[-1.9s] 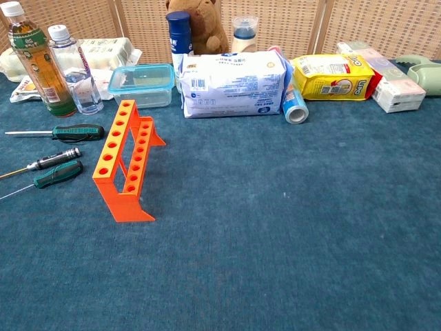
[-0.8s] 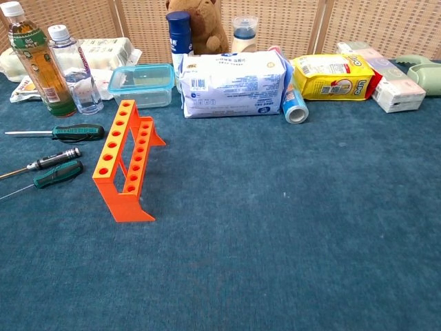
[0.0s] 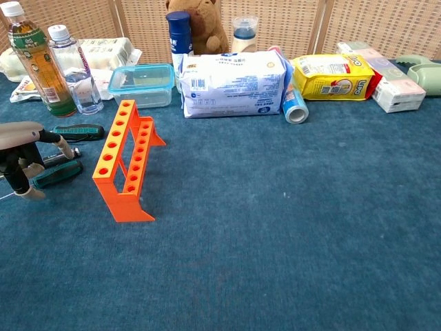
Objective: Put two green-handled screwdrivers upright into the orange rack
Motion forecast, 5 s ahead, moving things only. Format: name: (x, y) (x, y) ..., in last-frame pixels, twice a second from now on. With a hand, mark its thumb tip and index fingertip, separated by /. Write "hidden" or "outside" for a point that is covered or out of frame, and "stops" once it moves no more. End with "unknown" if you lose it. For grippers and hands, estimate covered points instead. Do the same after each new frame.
small green-handled screwdriver: (47, 179) (47, 176) (47, 172) (47, 172) (47, 172) (47, 172) (47, 172) (47, 172) (48, 154) (36, 121) (8, 95)
five-fingered robot hand: (43, 197)/(72, 157) (49, 204)/(77, 162) (50, 196)/(80, 156) (65, 186)/(88, 159) (72, 180)/(90, 161) (68, 180)/(85, 164) (67, 180)/(83, 167) (66, 180)/(80, 170) (59, 163)/(75, 154) (33, 128)/(54, 114) (0, 97)/(3, 68)

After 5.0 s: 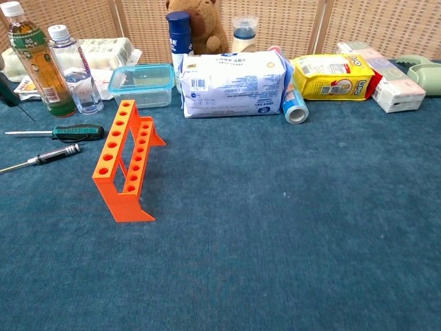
small green-handled screwdriver: (8, 95) (15, 119) (25, 139) (37, 125) (44, 120) (53, 123) (63, 130) (81, 140) (89, 147) (92, 148) (95, 153)
five-fingered robot hand: (0, 97)/(3, 68) outside outside (0, 109)/(15, 84) (3, 105)/(28, 82) (14, 109)/(43, 88) (28, 115)/(56, 95) (54, 123)/(77, 106) (62, 131)/(85, 114) (68, 132)/(91, 116) (69, 128)/(97, 111)

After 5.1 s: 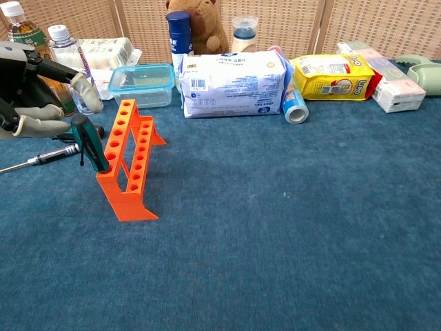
small green-handled screwdriver: (96, 154) (102, 158) stops
five-fingered robot hand: (69, 127)/(99, 110) (42, 106)/(82, 80) (7, 111)/(34, 76) (0, 122)/(22, 84) (14, 129)/(38, 90) (34, 131)/(57, 98) (52, 136)/(71, 109) (60, 140)/(78, 116) (63, 140)/(81, 118) (69, 143)/(87, 121) (72, 142)/(90, 122)

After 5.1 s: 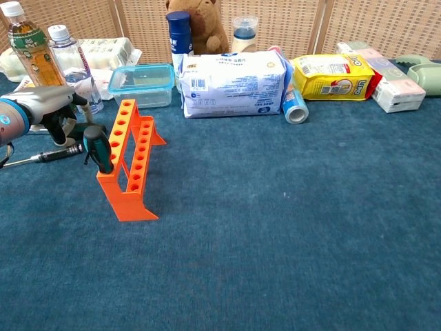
large green-handled screwdriver: (63, 132) (65, 126) (68, 104) (57, 69) (43, 44) (46, 47) (55, 59) (57, 66) (63, 69) (74, 79) (89, 97)
five-fingered robot hand: (73, 141)/(90, 123) (72, 134)/(88, 115) (62, 108)/(80, 86) (38, 66)/(58, 43) (13, 36)/(36, 10) (9, 38)/(36, 8) (24, 50)/(58, 19) (28, 58)/(62, 30) (36, 64)/(69, 36) (49, 76)/(81, 49) (66, 94)/(96, 68)

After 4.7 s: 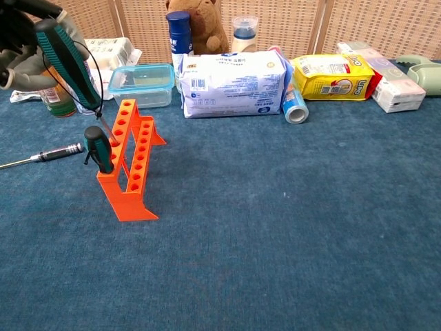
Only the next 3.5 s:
small green-handled screwdriver: (103, 159) (103, 159) (103, 159) (100, 160) (88, 162) (98, 162) (101, 161) (101, 161)
large green-handled screwdriver: (80, 85) (95, 105) (99, 114) (100, 120) (97, 123) (108, 125) stops
five-fingered robot hand: (56, 81)/(87, 56) (72, 103)/(101, 77) (76, 109)/(105, 85) (77, 114)/(106, 91) (74, 117)/(105, 94) (82, 116)/(117, 89) (73, 99)/(111, 68) outside

